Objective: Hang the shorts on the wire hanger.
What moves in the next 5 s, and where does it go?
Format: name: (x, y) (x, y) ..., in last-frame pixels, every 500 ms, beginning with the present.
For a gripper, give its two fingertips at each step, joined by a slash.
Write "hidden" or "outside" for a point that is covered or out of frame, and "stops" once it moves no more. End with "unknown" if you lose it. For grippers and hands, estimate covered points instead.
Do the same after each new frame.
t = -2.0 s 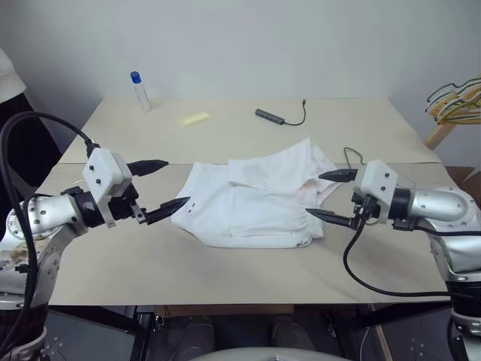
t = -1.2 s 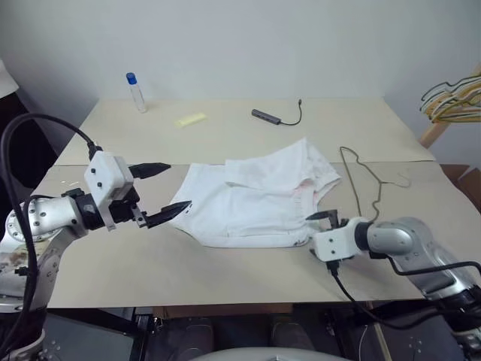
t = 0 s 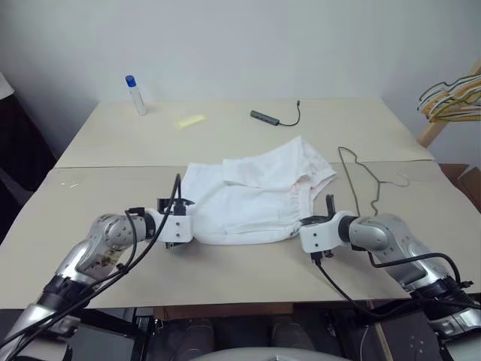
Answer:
white shorts: (256, 196) (253, 194) (256, 196) (259, 26) (240, 120) (232, 180) (225, 203) (221, 218) (224, 223) (229, 224) (228, 225)
olive green wire hanger: (365, 183) (358, 179) (352, 178) (348, 168) (330, 168) (323, 170) (324, 170) (323, 170) (328, 171) (336, 168) (338, 154)
left gripper: (195, 203)/(192, 229) (187, 222)/(188, 225) (195, 190)/(195, 194) outside (173, 116)/(174, 120) (171, 222)/(171, 227) (180, 267)/(180, 271) (186, 282)/(183, 298) (182, 234)/(182, 270) (180, 165)/(190, 207) (198, 156)/(209, 193)
right gripper: (299, 220)/(301, 231) (304, 220)/(304, 223) (302, 168)/(303, 172) outside (303, 111)/(302, 116) (291, 187)/(291, 192) (295, 206)/(296, 211) (298, 222)/(301, 232) (318, 210)/(316, 234) (350, 179)/(338, 206) (360, 172)/(352, 190)

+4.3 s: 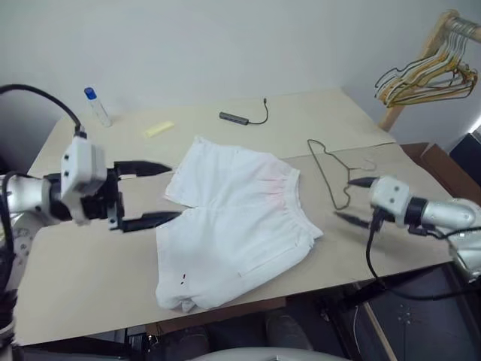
white shorts: (229, 223) (228, 225) (228, 226) (222, 228) (208, 235) (202, 238) (202, 238) (212, 232) (229, 223) stops
olive green wire hanger: (336, 173) (337, 160) (339, 146) (329, 140) (301, 138) (286, 138) (277, 141) (265, 156) (271, 158) (274, 160) (294, 155)
left gripper: (173, 169)/(183, 213) (191, 160)/(202, 199) (209, 150)/(221, 184) (226, 135)/(240, 164) (240, 156)/(249, 183) (244, 168)/(248, 185) (238, 174)/(238, 178) (221, 180)/(222, 183) (223, 180)/(224, 183) (226, 178)/(227, 190) (208, 165)/(214, 194)
right gripper: (346, 182)/(333, 213) (356, 175)/(347, 196) (366, 168)/(360, 180) (371, 154)/(370, 158) (349, 138)/(347, 142) (337, 129)/(336, 135) (331, 127)/(327, 140) (340, 123)/(323, 163) (316, 156)/(313, 187) (310, 171)/(307, 186) (320, 187)/(318, 191)

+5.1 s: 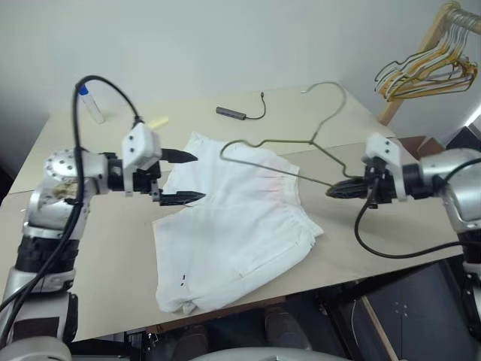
white shorts: (229, 223) (238, 221) (242, 219) (241, 219) (241, 218) (238, 221) (232, 228) (228, 231) (235, 227) (246, 214) (232, 217)
olive green wire hanger: (303, 153) (349, 188) (363, 204) (353, 199) (343, 194) (338, 196) (337, 204) (335, 204) (337, 191) (333, 149) (288, 142)
left gripper: (198, 159)/(207, 195) (204, 154)/(211, 192) (210, 151)/(217, 190) (213, 153)/(220, 192) (216, 156)/(222, 194) (214, 158)/(220, 196) (210, 158)/(217, 197) (208, 158)/(215, 197) (208, 158)/(215, 197) (209, 148)/(216, 189) (201, 111)/(207, 156)
right gripper: (327, 190)/(325, 194) (355, 230)/(354, 232) (363, 248)/(362, 251) (354, 243)/(354, 245) (345, 238)/(345, 240) (342, 237)/(342, 239) (347, 245)/(347, 248) (346, 245)/(345, 248) (341, 233)/(340, 236) (345, 190)/(344, 193) (318, 174)/(316, 178)

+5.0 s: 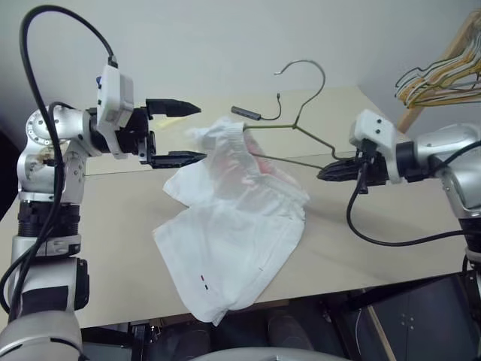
white shorts: (232, 217) (223, 224) (220, 226) (220, 226) (219, 226) (218, 226) (217, 226) (226, 231) (237, 233) (242, 234) (245, 235)
olive green wire hanger: (288, 142) (269, 152) (268, 150) (264, 152) (259, 141) (258, 138) (257, 137) (245, 150) (239, 159) (235, 166) (233, 178)
left gripper: (201, 111)/(207, 156) (222, 138)/(217, 182) (219, 170)/(219, 174) (218, 169)/(219, 173) (214, 168)/(215, 172) (214, 169)/(215, 173) (213, 169)/(214, 172) (202, 177)/(203, 181) (198, 183)/(198, 187) (194, 185)/(195, 189) (190, 191)/(190, 194)
right gripper: (318, 174)/(316, 178) (307, 183)/(305, 188) (307, 183)/(305, 188) (310, 173)/(306, 188) (353, 176)/(335, 190) (304, 197)/(286, 211) (272, 205)/(267, 209) (285, 198)/(283, 200) (301, 191)/(300, 194) (308, 191)/(307, 193) (314, 189)/(312, 192)

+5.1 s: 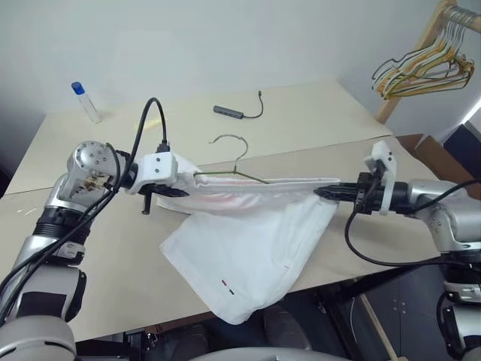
white shorts: (246, 235) (249, 231) (251, 228) (254, 225) (254, 225) (256, 225) (253, 225) (254, 223) (270, 229) (309, 222) (349, 212)
olive green wire hanger: (232, 181) (240, 178) (245, 169) (249, 164) (250, 164) (252, 164) (252, 164) (253, 162) (288, 162) (349, 157) (412, 151)
left gripper: (189, 192)/(189, 196) (198, 189)/(198, 193) (201, 183)/(202, 186) (204, 178)/(204, 182) (204, 178)/(204, 182) (205, 178)/(206, 181) (204, 178)/(205, 182) (201, 151)/(212, 180) (190, 96)/(203, 134) (215, 66)/(233, 100) (238, 47)/(259, 75)
right gripper: (315, 189)/(313, 192) (298, 188)/(296, 191) (295, 180)/(284, 207) (330, 141)/(313, 171) (299, 154)/(292, 183) (291, 161)/(280, 192) (283, 183)/(280, 187) (285, 186)/(283, 190) (315, 199)/(313, 202) (361, 198)/(359, 202) (409, 196)/(407, 200)

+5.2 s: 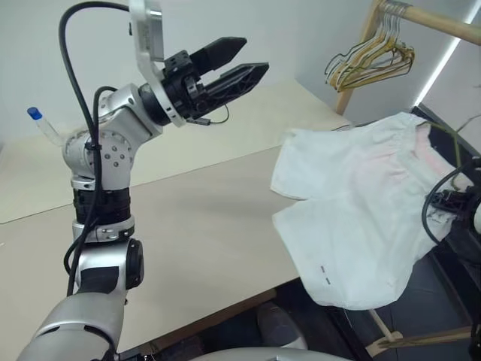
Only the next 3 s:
white shorts: (365, 208) (413, 191) (433, 189) (436, 190) (437, 190) (436, 190) (443, 206)
left gripper: (247, 40)/(269, 65) (248, 36)/(272, 62) (247, 32)/(271, 60) (245, 34)/(269, 64) (245, 35)/(268, 66) (243, 32)/(266, 63) (211, 95)/(233, 127)
right gripper: (428, 196)/(426, 199) (470, 159)/(469, 164) outside (478, 156)/(467, 165) outside outside (325, 99)/(305, 128)

